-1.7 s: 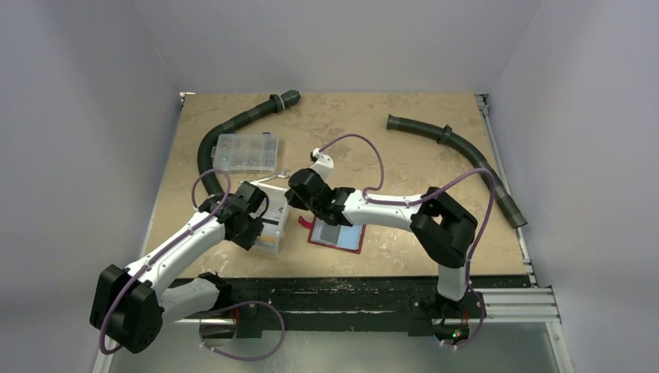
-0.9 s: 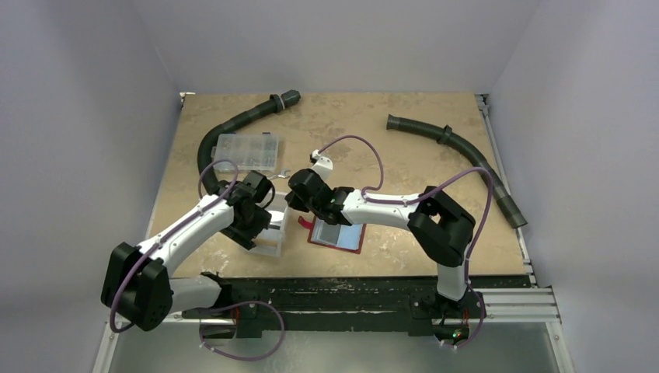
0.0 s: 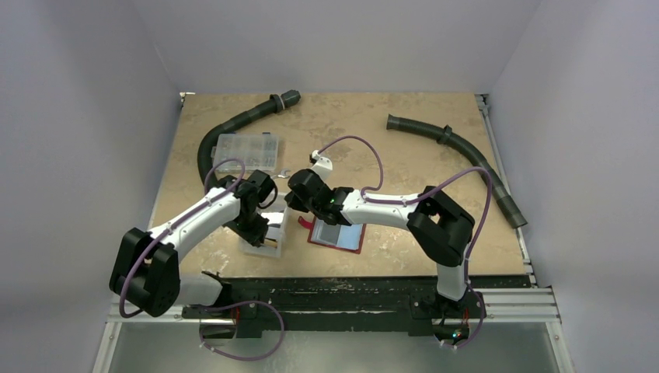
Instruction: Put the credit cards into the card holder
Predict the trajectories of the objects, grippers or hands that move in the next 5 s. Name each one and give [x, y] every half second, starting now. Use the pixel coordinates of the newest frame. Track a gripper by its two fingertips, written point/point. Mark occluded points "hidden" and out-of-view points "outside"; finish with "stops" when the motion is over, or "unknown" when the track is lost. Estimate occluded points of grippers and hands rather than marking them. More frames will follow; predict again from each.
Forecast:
yellow credit card: [264, 242] [264, 243] [264, 243] [264, 244] [264, 244] [264, 245] [264, 245] [264, 246] [265, 245] [265, 247] [266, 266]
robot's left gripper: [257, 247]/[260, 243] [257, 246]/[260, 243] [257, 246]/[259, 244] [257, 248]/[259, 246] [257, 249]/[260, 246] [257, 251]/[260, 247] [257, 251]/[260, 248] [257, 252]/[261, 249] [257, 252]/[262, 248] [259, 243]/[262, 240] [257, 265]/[264, 258]

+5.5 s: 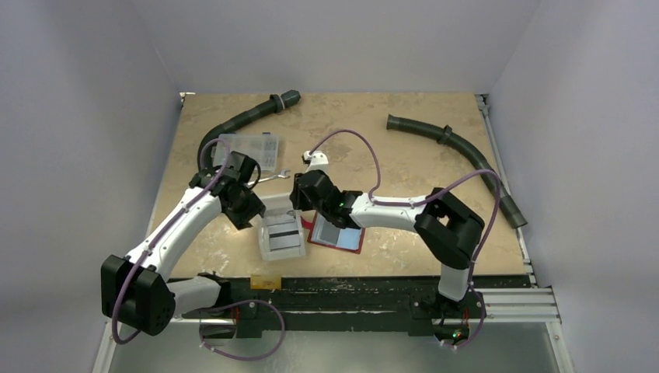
robot's left gripper: [250, 224]/[261, 216] [249, 213]/[261, 206] [249, 230]/[261, 223] [248, 247]/[260, 239] [251, 222]/[262, 214] [250, 210]/[262, 202] [249, 206]/[262, 198] [249, 205]/[261, 198] [227, 212]/[246, 202] [214, 252]/[229, 238] [229, 265]/[244, 240]
robot's right gripper: [292, 195]/[300, 194] [285, 206]/[306, 196] [268, 266]/[286, 263] [270, 284]/[288, 285] [264, 278]/[285, 281] [264, 281]/[286, 284] [262, 280]/[280, 283] [271, 278]/[275, 278] [275, 277]/[283, 276] [266, 285]/[282, 276] [267, 290]/[286, 281]

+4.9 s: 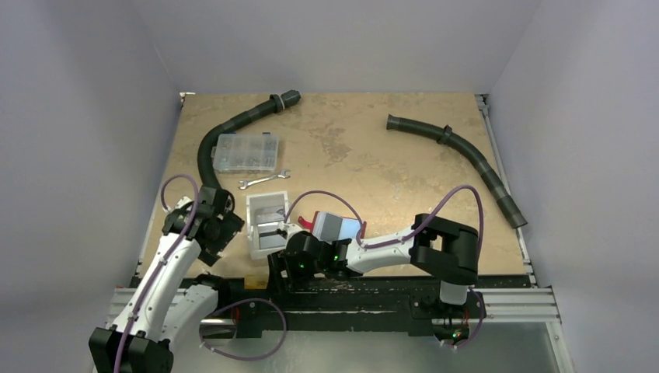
yellow credit card: [259, 281] [259, 281] [259, 281] [260, 281] [260, 281] [266, 280] [273, 279] [276, 278] stops
robot's left gripper: [218, 257]/[238, 231] [233, 264]/[239, 236] [239, 284]/[249, 254] [242, 281]/[250, 252] [243, 280]/[251, 251] [243, 280]/[252, 251] [245, 280]/[255, 252] [260, 281]/[269, 252] stops
robot's right gripper: [268, 290]/[287, 281] [268, 290]/[286, 282] [267, 279]/[287, 278] [258, 278]/[279, 279] [252, 281]/[277, 282] [259, 283]/[284, 284] [267, 283]/[293, 284] [268, 283]/[292, 283] [267, 278]/[292, 277] [267, 267]/[291, 265] [268, 270]/[292, 268]

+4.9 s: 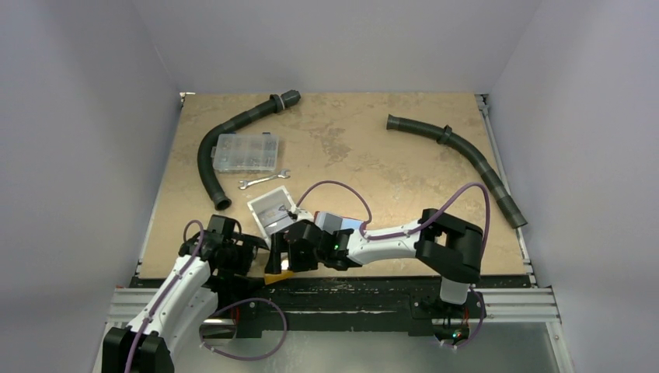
robot's left gripper: [262, 280]/[270, 250] [262, 277]/[270, 247] [261, 278]/[270, 248] [262, 277]/[270, 247] [260, 279]/[269, 249] [254, 277]/[265, 246] [255, 284]/[268, 253] [261, 284]/[274, 255] [266, 279]/[275, 255] [269, 270]/[272, 263] [271, 268]/[272, 264]
robot's right gripper: [267, 270]/[291, 267] [273, 265]/[294, 266] [275, 261]/[289, 263] [280, 260]/[292, 263] [283, 269]/[301, 271] [281, 267]/[291, 265] [279, 269]/[283, 268] [279, 266]/[282, 266] stops

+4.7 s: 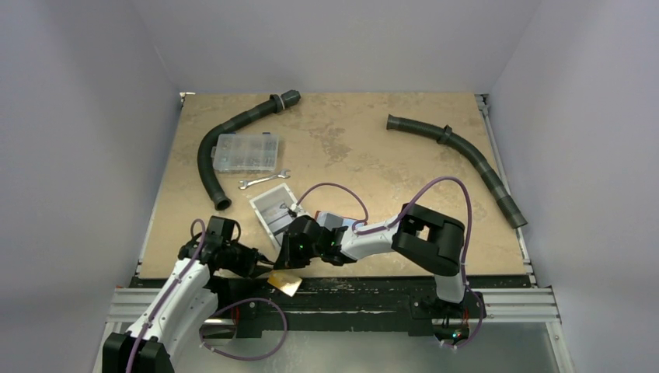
yellow credit card: [284, 281] [285, 281] [285, 281] [284, 279] [284, 277] [293, 264] [331, 230] [361, 200] [361, 184] [358, 192] [353, 204]
robot's left gripper: [270, 269]/[272, 264] [270, 271]/[272, 266] [270, 273]/[273, 267] [270, 273]/[273, 267] [268, 276]/[274, 264] [246, 267]/[259, 240] [247, 191]/[265, 179] [330, 197]/[344, 197] [353, 193]/[359, 191] [355, 191]/[356, 191] [348, 213]/[348, 213]
robot's right gripper: [276, 265]/[277, 265] [278, 259]/[283, 259] [297, 276]/[316, 276] [289, 280]/[305, 284] [291, 280]/[292, 281] [296, 265]/[296, 265] [356, 212]/[356, 212] [367, 203]/[367, 203] [369, 189]/[369, 189] [362, 201]/[363, 203] [356, 222]/[356, 223]

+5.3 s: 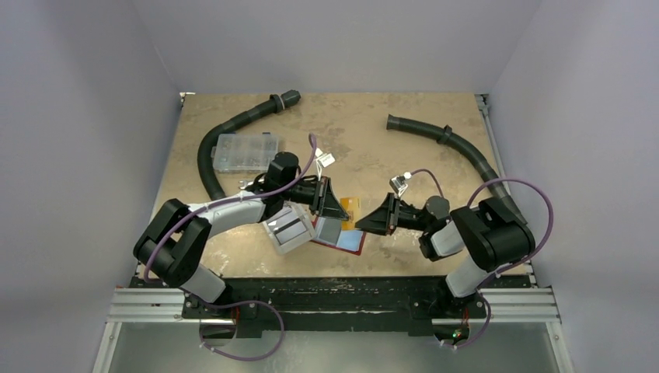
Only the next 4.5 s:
yellow credit card: [350, 212] [358, 215] [359, 230] [355, 237] [351, 238] [350, 239] [350, 240] [349, 239] [345, 234] [342, 230]
robot's left gripper: [348, 217]/[349, 217] [350, 213]/[354, 214] [334, 217]/[336, 217] [329, 218]/[330, 219] stops
robot's right gripper: [356, 222]/[356, 225] [359, 217]/[359, 217] [362, 234]/[362, 234] [356, 237]/[356, 237] [353, 238]/[353, 238] [353, 238]/[353, 238] [353, 240]/[353, 240] [352, 240]/[352, 240] [349, 234]/[349, 234] [344, 230]/[344, 230]

